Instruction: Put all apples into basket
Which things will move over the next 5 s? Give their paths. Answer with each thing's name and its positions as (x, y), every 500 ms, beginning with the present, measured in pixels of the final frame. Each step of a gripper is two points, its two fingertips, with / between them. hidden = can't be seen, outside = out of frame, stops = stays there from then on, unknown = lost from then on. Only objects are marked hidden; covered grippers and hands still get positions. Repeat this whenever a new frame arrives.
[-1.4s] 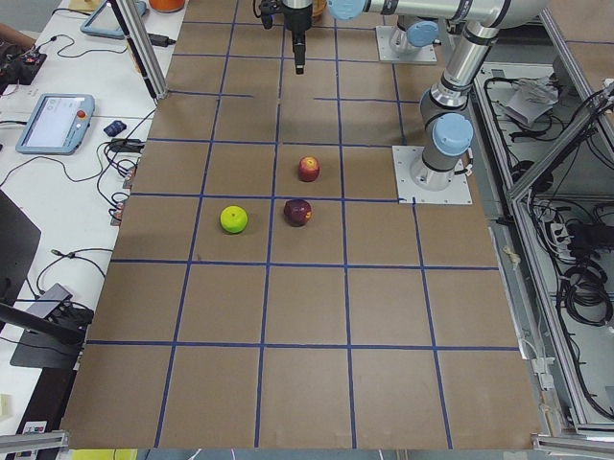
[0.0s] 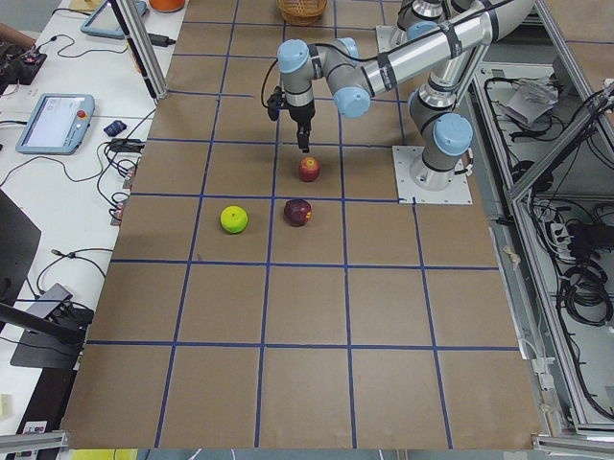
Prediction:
red-yellow apple: (308, 169) (308, 169) (309, 169) (308, 157) (306, 132) (304, 107) (302, 91) hidden hidden hidden hidden
robot's left gripper: (306, 146)/(308, 126) (307, 167)/(309, 147) (304, 176)/(306, 156) (306, 172)/(308, 157) (300, 117)/(302, 103) (306, 94)/(306, 79) (297, 94)/(298, 76) (278, 105)/(278, 85) (272, 172)/(276, 149) (287, 211)/(293, 187) (293, 223)/(300, 200)
robot's right gripper: outside outside outside outside outside outside outside (287, 21)/(289, 9) (289, 68)/(291, 53) (293, 85)/(295, 70) (295, 93)/(297, 78)

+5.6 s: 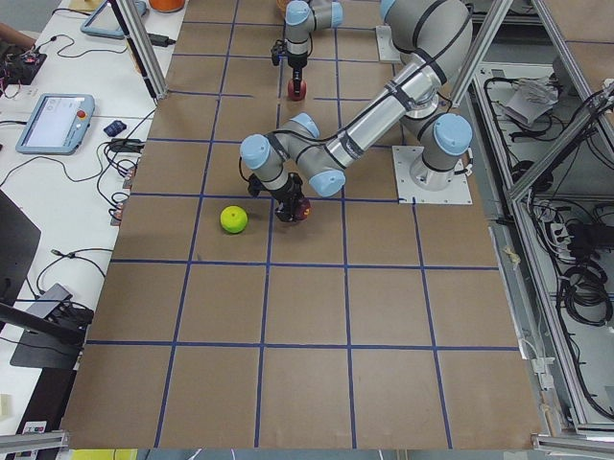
red-yellow apple: (296, 90) (285, 56) hidden hidden hidden hidden (294, 4) hidden hidden hidden hidden
dark red apple: (296, 209) (291, 177) (285, 127) (280, 85) (278, 88) (276, 91) hidden (275, 92) (274, 86) (272, 79) (271, 74)
robot's left gripper: (295, 221)/(302, 200) (288, 189)/(296, 169) (277, 131)/(284, 113) (281, 93)/(285, 78) (276, 97)/(281, 81) (263, 98)/(268, 81) (248, 150)/(257, 131) (236, 198)/(249, 177) (230, 215)/(244, 194) (226, 229)/(239, 207) (228, 234)/(240, 213)
robot's right gripper: (298, 97)/(299, 84) (286, 64)/(287, 53) (287, 13)/(287, 3) outside (301, 1)/outside (293, 16)/(292, 4) (279, 47)/(282, 35) (272, 83)/(278, 70) (277, 99)/(282, 86) (275, 99)/(279, 87) (273, 52)/(278, 41)

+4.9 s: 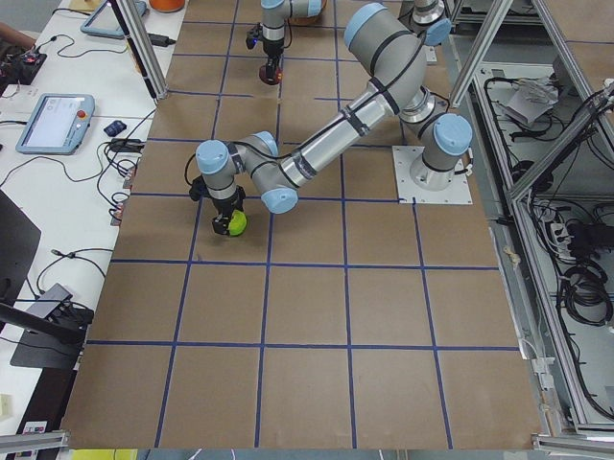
green apple: (233, 221) (238, 197) (250, 156) (266, 105) (278, 86) stops
robot's left gripper: (228, 235)/(240, 213) (232, 220)/(242, 201) (250, 150)/(257, 133) (267, 102)/(268, 87) (278, 93)/(279, 76) (261, 87)/(266, 69) (268, 71)/(275, 53) (278, 70)/(284, 52) stops
robot's right gripper: (273, 61)/(278, 50) (279, 2)/outside outside outside outside (282, 18)/(283, 7) (272, 55)/(276, 42) (275, 73)/(279, 60) (276, 86)/(280, 72) (276, 94)/(279, 79) (274, 89)/(275, 75)

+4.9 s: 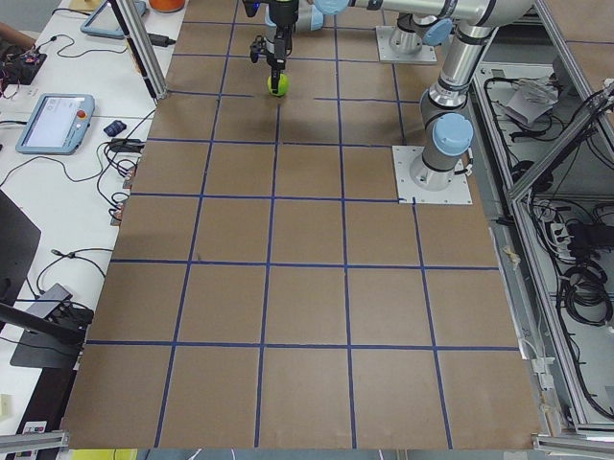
robot's right gripper: (275, 92)/(277, 78) (269, 44)/(269, 31) outside outside outside outside outside outside outside stops

